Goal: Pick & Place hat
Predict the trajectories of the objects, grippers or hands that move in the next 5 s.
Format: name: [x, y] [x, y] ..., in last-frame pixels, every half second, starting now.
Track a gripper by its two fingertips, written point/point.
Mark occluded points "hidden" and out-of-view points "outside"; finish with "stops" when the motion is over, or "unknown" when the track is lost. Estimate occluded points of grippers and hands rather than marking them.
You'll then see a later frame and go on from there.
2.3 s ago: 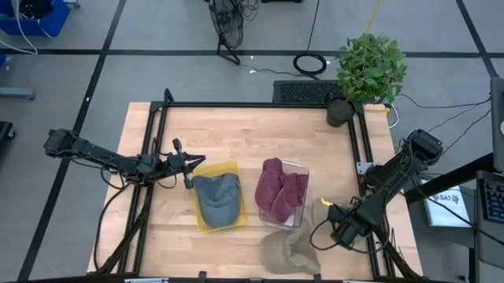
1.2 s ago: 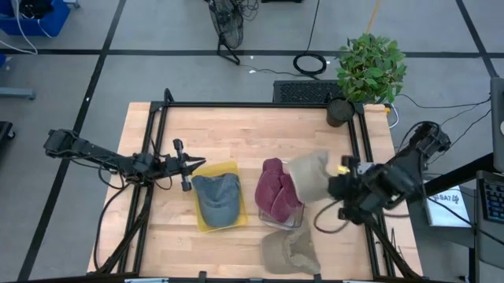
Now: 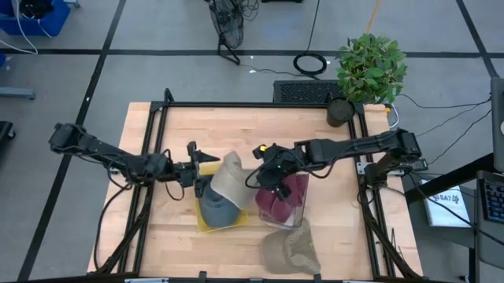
beige baseball cap: [235, 182] [232, 185] [230, 189] [228, 192] [228, 191] [231, 186] [231, 182] [229, 181] [229, 178] [232, 173] [234, 175]
robot's left gripper: [221, 160]/[223, 175] [223, 174]/[224, 187] [229, 175]/[229, 175] [218, 183]/[218, 183] [219, 183]/[219, 183] [224, 178]/[224, 179] [225, 173]/[225, 173] [225, 173]/[226, 173] [213, 159]/[215, 162] [203, 165]/[207, 171] [170, 125]/[171, 126]
robot's right gripper: [254, 179]/[254, 179] [251, 181]/[251, 181] [252, 183]/[251, 183] [253, 185]/[250, 177] [245, 178]/[245, 170] [251, 191]/[249, 176] [245, 190]/[245, 172] [243, 184]/[243, 180] [245, 180]/[245, 180] [247, 174]/[247, 174] [249, 173]/[249, 173]

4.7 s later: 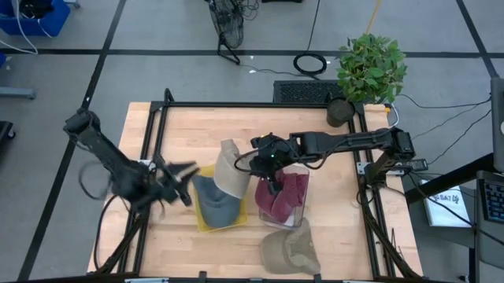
beige baseball cap: [233, 171] [234, 178] [224, 183] [221, 193] [218, 201] stops
robot's left gripper: [198, 162]/[201, 167] [164, 143]/[164, 144] [179, 159]/[179, 159] [182, 157]/[182, 158] [183, 161]/[183, 162] [191, 170]/[191, 172] [192, 171]/[192, 173] [192, 171]/[192, 172] [193, 172]/[193, 174] [209, 178]/[209, 179] [223, 184]/[223, 185]
robot's right gripper: [248, 171]/[248, 171] [249, 177]/[249, 177] [238, 181]/[238, 181] [229, 193]/[229, 193] [234, 196]/[234, 196] [230, 198]/[229, 197] [229, 201]/[224, 195] [226, 195]/[222, 188] [261, 190]/[261, 189] [290, 181]/[290, 181] [297, 171]/[297, 171]

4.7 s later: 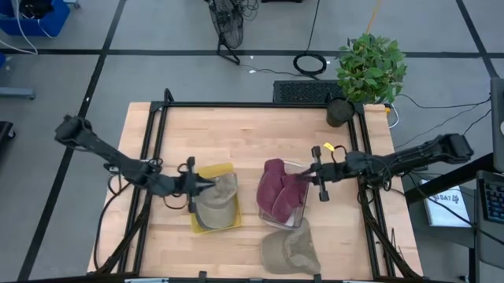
robot's left gripper: [217, 182]/[217, 184] [223, 186]/[223, 188] [227, 184]/[227, 186] [211, 178]/[211, 180] [203, 172]/[203, 174] [199, 165]/[199, 167] [194, 161]/[194, 163] [197, 169]/[198, 171] stops
robot's right gripper: [294, 175]/[294, 175] [298, 170]/[298, 170] [299, 170]/[299, 170] [299, 170]/[299, 170] [299, 170]/[299, 170] [299, 170]/[299, 170] [299, 170]/[299, 170] [299, 170]/[299, 170] [298, 174]/[298, 174] [293, 200]/[293, 200] [287, 253]/[287, 253]

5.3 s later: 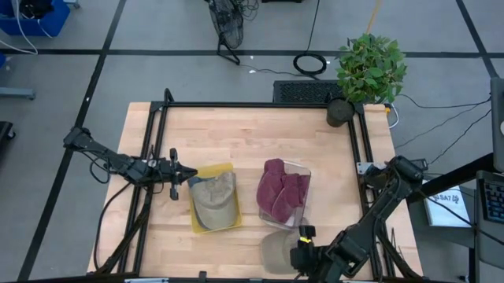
khaki baseball cap: [290, 250] [290, 250] [290, 250] [290, 250] [287, 242] [283, 228] [276, 188] [259, 171] [239, 169] [224, 168] [222, 167]
robot's left gripper: [199, 171]/[199, 173] [199, 172]/[199, 174] [199, 173]/[199, 175] [199, 173]/[199, 175] [199, 173]/[199, 175] [199, 173]/[199, 175] [195, 165]/[195, 166] [191, 144]/[195, 155] [193, 150]/[198, 165] [203, 151]/[208, 164] [215, 156]/[215, 156]
robot's right gripper: [291, 264]/[291, 255] [293, 271]/[296, 254] [298, 272]/[302, 257] [302, 272]/[306, 258] [304, 266]/[304, 265] [302, 263]/[302, 263] [295, 198]/[295, 198] [267, 178]/[267, 178] [247, 176]/[247, 176] [241, 174]/[241, 173] [243, 174]/[243, 174]

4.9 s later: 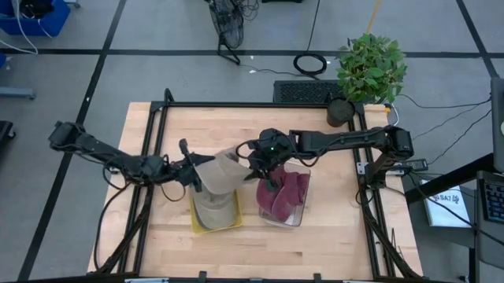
khaki baseball cap: [224, 171] [218, 161] [214, 160] [225, 162] [232, 161] [233, 157] [234, 153] [235, 151] [233, 150] [235, 154] [238, 161]
robot's left gripper: [216, 159]/[217, 160] [200, 152]/[200, 152] [201, 151]/[201, 152] [215, 156]/[216, 157] [227, 155]/[228, 155] [226, 151]/[226, 151] [226, 144]/[226, 144] [227, 144]/[227, 145] [228, 145]/[228, 146] [220, 143]/[223, 146] [202, 139]/[209, 145]
robot's right gripper: [242, 176]/[242, 176] [240, 168]/[239, 164] [236, 165]/[235, 151] [238, 160]/[239, 145] [240, 161]/[240, 150] [241, 167]/[240, 153] [246, 163]/[246, 147] [245, 156]/[247, 140] [239, 155]/[239, 147] [244, 157]/[244, 157] [252, 166]/[252, 166]

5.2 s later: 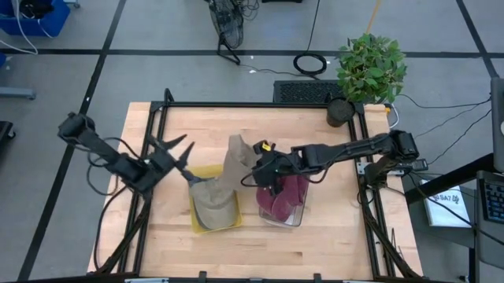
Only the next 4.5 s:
khaki baseball cap: [240, 164] [242, 173] [239, 177] [237, 180] [236, 179] [234, 178] [214, 164] [200, 173] [205, 191] [211, 198]
robot's left gripper: [189, 134]/[196, 141] [188, 142]/[195, 149] [213, 178]/[214, 188] [225, 174]/[226, 185] [231, 175]/[231, 188] [229, 189]/[229, 190] [207, 181]/[208, 182] [195, 194]/[194, 195] [195, 210]/[195, 210] [201, 221]/[200, 222]
robot's right gripper: [250, 169]/[250, 169] [248, 179]/[248, 179] [249, 189]/[249, 189] [250, 187]/[250, 187] [248, 184]/[248, 184] [247, 186]/[246, 184] [251, 188]/[248, 178] [250, 191]/[248, 181] [248, 190]/[245, 180] [248, 188]/[245, 178]

